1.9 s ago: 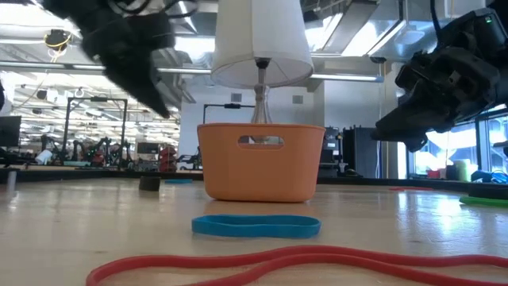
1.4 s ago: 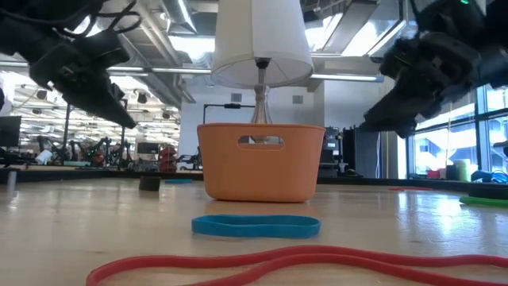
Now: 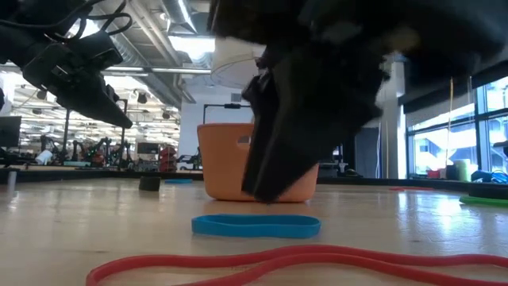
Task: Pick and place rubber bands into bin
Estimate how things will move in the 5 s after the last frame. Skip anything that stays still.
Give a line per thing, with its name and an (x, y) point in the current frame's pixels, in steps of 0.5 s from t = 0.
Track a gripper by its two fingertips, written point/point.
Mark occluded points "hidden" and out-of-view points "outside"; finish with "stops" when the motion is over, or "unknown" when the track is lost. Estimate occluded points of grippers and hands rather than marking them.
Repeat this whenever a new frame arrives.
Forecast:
blue rubber band: (256, 226) (272, 186) (289, 147) (258, 107) hidden hidden hidden hidden hidden hidden hidden
robot's left gripper: (131, 127)/(131, 126) (131, 127)/(131, 126) (131, 127)/(131, 127) (132, 127)/(132, 127) (133, 127)/(133, 127) (134, 127)/(134, 127) (133, 128)/(133, 128) (133, 129)/(133, 129) (134, 129)/(134, 129) (137, 145)/(135, 140) (156, 164)/(158, 163)
robot's right gripper: (259, 203)/(247, 195) (267, 254)/(266, 253) (290, 151)/(289, 151) (257, 76)/(257, 76) (248, 139)/(248, 139) (252, 161)/(253, 161) (256, 143)/(260, 143) (285, 115)/(286, 117) (363, 129)/(364, 131) (383, 160)/(384, 164) (376, 150)/(376, 155)

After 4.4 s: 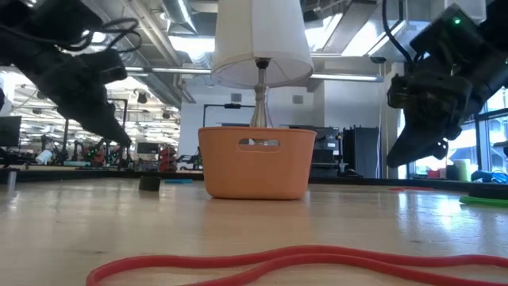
wide black rubber band: (149, 184) (149, 184) (148, 182) (158, 150) (196, 130) (246, 133) hidden hidden hidden hidden hidden
robot's left gripper: (131, 144)/(128, 140) (159, 154)/(161, 152) (145, 195)/(146, 198) (150, 176)/(150, 176) (206, 93)/(206, 93) (264, 120)/(264, 120) (249, 163)/(249, 163) (245, 169)/(245, 169) (249, 167)/(252, 168) (233, 129)/(235, 129) (190, 111)/(190, 110)
robot's right gripper: (387, 162)/(388, 166) (375, 150)/(376, 155) stops

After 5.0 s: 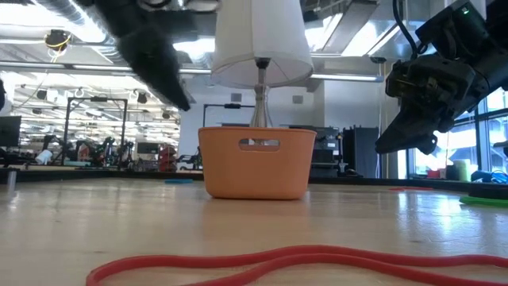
small red rubber band: (410, 188) (410, 188) (410, 188) (410, 188) (410, 188) (397, 173) (380, 153) (353, 120) (293, 126) hidden hidden
robot's left gripper: (190, 111)/(190, 110) (160, 133)/(160, 133) (159, 138)/(159, 138) (178, 105)/(178, 105) (178, 102)/(177, 101) (174, 104)/(173, 104) (172, 103)/(172, 103) (173, 91)/(172, 91) (173, 97)/(172, 96) (171, 100)/(170, 100) (171, 101)/(170, 100)
robot's right gripper: (375, 146)/(375, 151) (370, 139)/(370, 144) (361, 119)/(361, 119) (377, 136)/(380, 136) (389, 172)/(402, 171) (397, 197)/(405, 195) (387, 174)/(387, 174) (346, 110)/(346, 110) (273, 87)/(273, 87) (253, 159)/(253, 159) (254, 161)/(257, 162)

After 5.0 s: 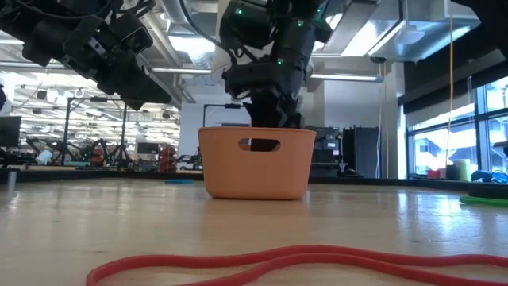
robot's left gripper: (171, 101)/(170, 100) (171, 102)/(171, 101) (172, 102)/(172, 101) (177, 103)/(177, 103) (179, 113)/(186, 112) (176, 153)/(185, 154) (169, 185)/(175, 187) (172, 171)/(172, 171) (164, 121)/(164, 121) (158, 155)/(163, 157) (160, 188)/(165, 190)
robot's right gripper: (254, 160)/(257, 161) (255, 121)/(261, 124) (303, 81)/(308, 81) (373, 133)/(376, 135) (377, 152)/(377, 157) (373, 143)/(373, 149) stops

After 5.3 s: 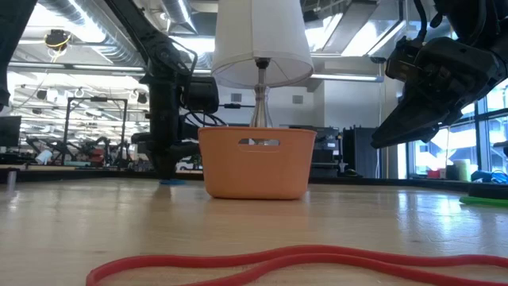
blue rubber band: (173, 182) (164, 182) (164, 182) (164, 182) (164, 181) (167, 167) (184, 140) (235, 98) hidden hidden hidden
robot's left gripper: (162, 191)/(162, 191) (165, 145)/(165, 145) (179, 124)/(179, 124) (173, 175)/(180, 178) (172, 191)/(174, 192) (176, 176)/(176, 176) (189, 132)/(189, 132) (256, 100)/(256, 100) (262, 182)/(262, 183) (262, 151)/(266, 152) (243, 96)/(245, 96)

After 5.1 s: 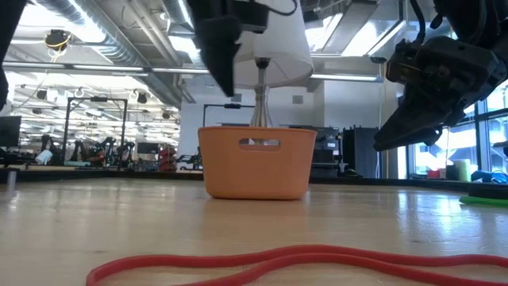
wide black rubber band: (490, 191) (490, 191) (490, 191) (491, 192) (492, 192) (486, 183) (444, 137) (328, 90) (252, 111) hidden hidden
robot's left gripper: (231, 96)/(233, 97) (192, 108)/(192, 112) (168, 112)/(165, 111) (147, 130)/(144, 127) (165, 126)/(158, 122) (164, 121)/(159, 118) (167, 122)/(161, 118) (170, 121)/(166, 117) (171, 119)/(166, 114) (185, 102)/(181, 96) (186, 103)/(184, 96)
robot's right gripper: (374, 143)/(374, 149) (373, 141)/(373, 148) (368, 125)/(368, 136) (393, 132)/(394, 139) (498, 181)/(498, 178) (498, 210)/(498, 208) (442, 149)/(442, 149) (327, 59)/(327, 59) (241, 116)/(241, 116) (249, 180)/(249, 180) (249, 147)/(250, 147)

